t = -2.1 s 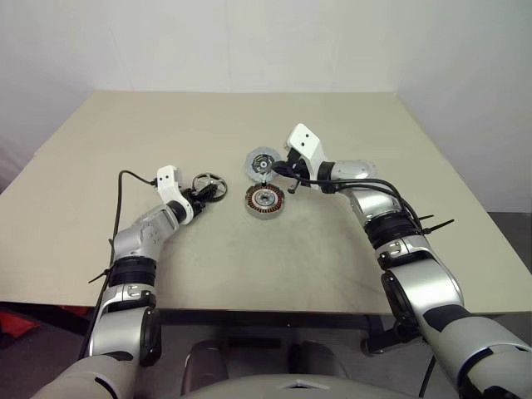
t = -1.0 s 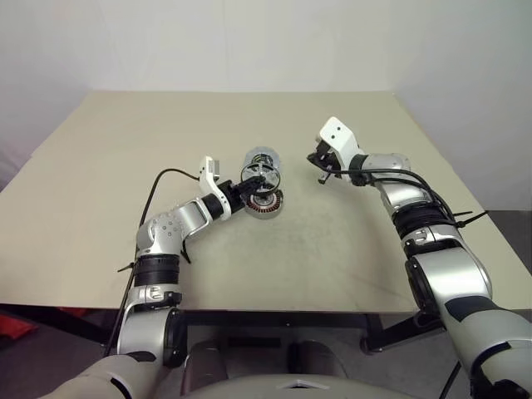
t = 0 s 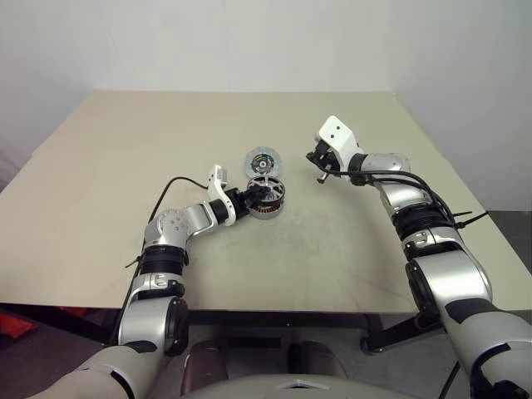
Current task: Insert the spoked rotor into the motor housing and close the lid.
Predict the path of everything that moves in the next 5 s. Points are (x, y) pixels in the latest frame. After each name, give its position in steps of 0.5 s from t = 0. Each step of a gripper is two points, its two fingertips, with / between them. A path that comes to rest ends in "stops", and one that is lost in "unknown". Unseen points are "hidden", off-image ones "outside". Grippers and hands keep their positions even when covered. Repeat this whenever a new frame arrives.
spoked metal rotor: (266, 191) (263, 198) (259, 202) (261, 202) (262, 204) (262, 204) (261, 204) (260, 204) (259, 204) (258, 204) (253, 204)
motor housing with copper coils: (265, 201) (263, 203) (259, 206) (261, 206) (262, 207) (262, 207) (261, 207) (260, 207) (259, 207) (258, 207) (253, 207)
round grey motor lid: (263, 165) (273, 166) (278, 170) (279, 173) (280, 173) (281, 173) (280, 173) (280, 173) (279, 173) (278, 173) (273, 172)
left gripper: (270, 190)/(264, 197) (274, 180)/(263, 192) (260, 185)/(252, 197) (255, 190)/(248, 199) (229, 192)/(224, 199) (212, 190)/(207, 196) (209, 191)/(194, 195) (212, 195)/(190, 196) (214, 197)/(192, 198) (216, 200)/(194, 201) (216, 202)/(193, 204)
right gripper: (306, 155)/(311, 153) (304, 156)/(309, 154) (303, 158)/(308, 155) (298, 159)/(303, 155) (266, 182)/(271, 178) (254, 199)/(260, 195) (264, 214)/(269, 199) (272, 223)/(274, 198) (275, 227)/(272, 196) (279, 227)/(270, 196) (272, 226)/(262, 198)

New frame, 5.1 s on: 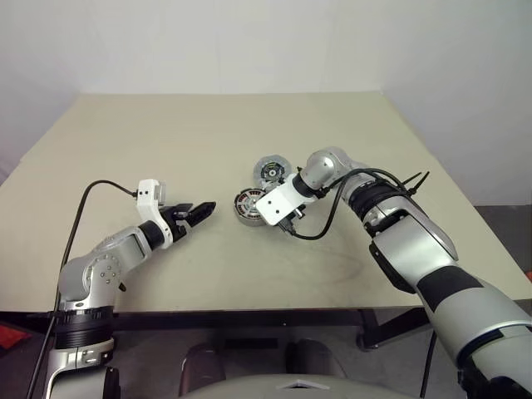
spoked metal rotor: (252, 204) (251, 203) (250, 202) (241, 203) (237, 204) (233, 205) stops
motor housing with copper coils: (252, 207) (251, 206) (250, 206) (240, 207) (237, 208) stops
round grey motor lid: (273, 172) (273, 173) (273, 175) (270, 185) (273, 193) (275, 200) (276, 201) (277, 201) (275, 200) (275, 200) (267, 195)
left gripper: (216, 203)/(193, 204) (217, 202)/(194, 204) (218, 202)/(194, 204) (216, 206)/(193, 208) (208, 210)/(184, 214) (200, 215)/(176, 220) (197, 212)/(172, 216) (199, 206)/(175, 209) stops
right gripper: (271, 225)/(260, 198) (268, 223)/(258, 196) (264, 220)/(256, 194) (248, 220)/(247, 195) (239, 220)/(240, 195) (231, 220)/(233, 196) (234, 207)/(239, 182) (243, 178)/(250, 158) (292, 169)/(300, 161) (296, 193)/(300, 188) (277, 185)/(280, 180)

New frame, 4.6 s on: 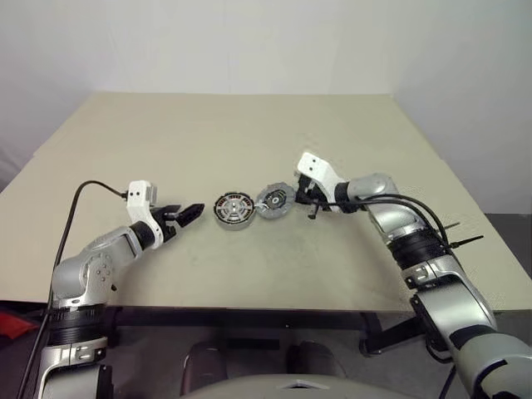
round grey motor lid: (275, 200) (265, 194) (254, 193) (240, 200) (236, 209) stops
left gripper: (205, 204)/(180, 206) (202, 204)/(178, 206) (197, 203)/(173, 205) (185, 200)/(160, 204) (179, 199)/(154, 204) (175, 193)/(150, 198) (173, 192)/(147, 197) stops
right gripper: (294, 199)/(297, 194) (272, 181)/(275, 177) (253, 179)/(256, 175) (238, 185)/(242, 181) (221, 192)/(225, 189) (224, 193)/(229, 189) (223, 201)/(228, 197) (223, 190)/(228, 186) (221, 212)/(233, 188) (221, 219)/(232, 194) (221, 218)/(232, 195)

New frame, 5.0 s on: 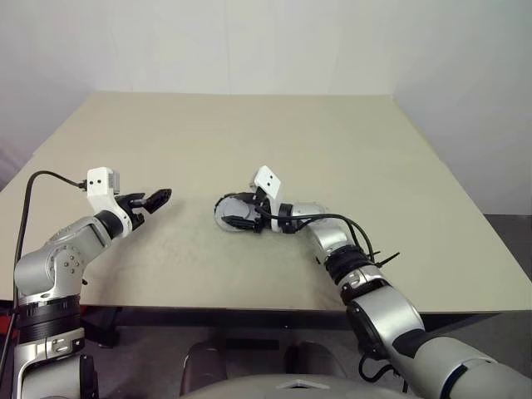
left gripper: (171, 190)/(145, 194) (171, 190)/(145, 194) (171, 192)/(145, 196) (171, 195)/(145, 199) (181, 194)/(155, 198) (216, 185)/(195, 191) (223, 197)/(209, 200) (224, 204)/(211, 206) (226, 205)/(214, 206) (227, 203)/(218, 209) (230, 203)/(220, 209)

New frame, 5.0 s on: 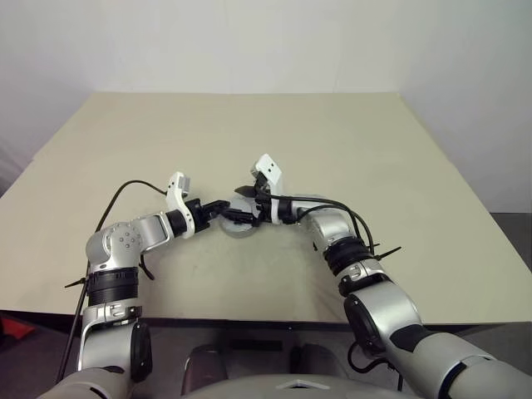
left gripper: (230, 203)/(220, 209) (226, 198)/(218, 205) (222, 192)/(213, 203) (210, 194)/(198, 212) (188, 194)/(178, 220) (177, 195)/(169, 223) (174, 197)/(167, 224) (174, 198)/(167, 225) (175, 199)/(168, 225) (175, 199)/(168, 225) (179, 201)/(172, 227)
right gripper: (220, 212)/(234, 190) (217, 206)/(232, 188) (218, 192)/(236, 176) (224, 189)/(243, 170) (232, 212)/(246, 186) (237, 223)/(246, 197) (236, 220)/(243, 202) (236, 219)/(242, 203) (231, 228)/(241, 198) (231, 223)/(239, 199) (225, 217)/(235, 195)

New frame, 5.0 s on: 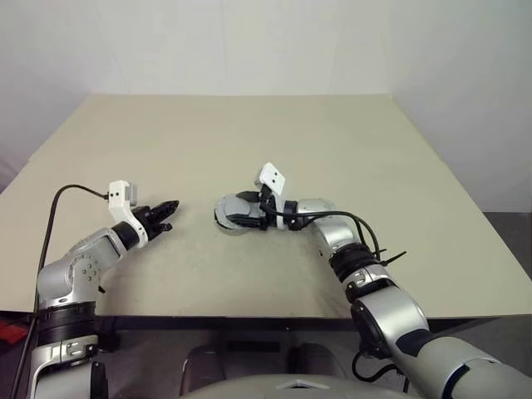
left gripper: (179, 201)/(172, 227) (180, 203)/(173, 229) (180, 203)/(173, 229) (180, 203)/(174, 229) (184, 203)/(176, 229) (193, 205)/(184, 229) (202, 206)/(191, 230) (209, 208)/(197, 230) (207, 208)/(195, 229) (221, 207)/(208, 226) (235, 206)/(221, 223)

